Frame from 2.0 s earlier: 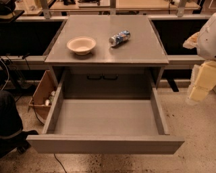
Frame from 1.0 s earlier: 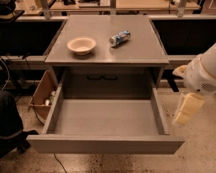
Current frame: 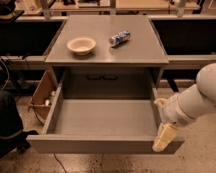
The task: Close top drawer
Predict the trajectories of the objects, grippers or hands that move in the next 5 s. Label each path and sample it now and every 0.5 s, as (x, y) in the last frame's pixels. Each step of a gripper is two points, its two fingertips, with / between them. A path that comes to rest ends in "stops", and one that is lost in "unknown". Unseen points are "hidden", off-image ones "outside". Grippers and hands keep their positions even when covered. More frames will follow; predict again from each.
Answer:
gray top drawer: (106, 113) (106, 113) (106, 113) (106, 112) (105, 110) (105, 106) (106, 102) stops
robot gripper with yellow fingers: (155, 102)/(156, 149) (149, 107)/(149, 153) (143, 109)/(143, 153) (136, 113)/(135, 149) (131, 120)/(131, 144) (129, 117)/(129, 134) (128, 114)/(127, 125) (127, 114)/(127, 125) (127, 114)/(127, 126) (127, 113)/(126, 127) (128, 104)/(127, 129)

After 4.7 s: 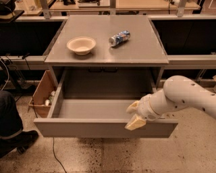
gray top drawer: (106, 103) (106, 103) (106, 101) (106, 98) (106, 95) (106, 94) stops
robot gripper with yellow fingers: (127, 111)/(126, 128) (128, 100)/(127, 130) (127, 98)/(127, 125) (126, 100)/(125, 118) (125, 102)/(124, 110) (125, 98)/(124, 106) (125, 95)/(124, 103) (128, 82)/(127, 107) (131, 93)/(131, 107) (133, 107)/(133, 110) (135, 114)/(134, 117)

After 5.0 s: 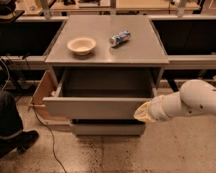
gray top drawer: (106, 93) (106, 93) (106, 92) (106, 90) (106, 88) (106, 87) (106, 86) (106, 85) (106, 84) stops
robot gripper with yellow fingers: (135, 114)/(134, 117) (134, 113)/(134, 116) (132, 110)/(132, 112) (130, 106)/(130, 108) (128, 103)/(128, 105) (124, 99)/(124, 101) (123, 96)/(123, 98) (120, 94)/(120, 95) (118, 92)/(117, 93) (116, 89)/(115, 91) (114, 88)/(113, 89)

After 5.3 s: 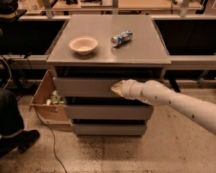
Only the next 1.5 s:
robot gripper with yellow fingers: (112, 87)/(111, 89) (113, 88)/(113, 90) (121, 92)/(120, 94) (131, 98)/(130, 100)

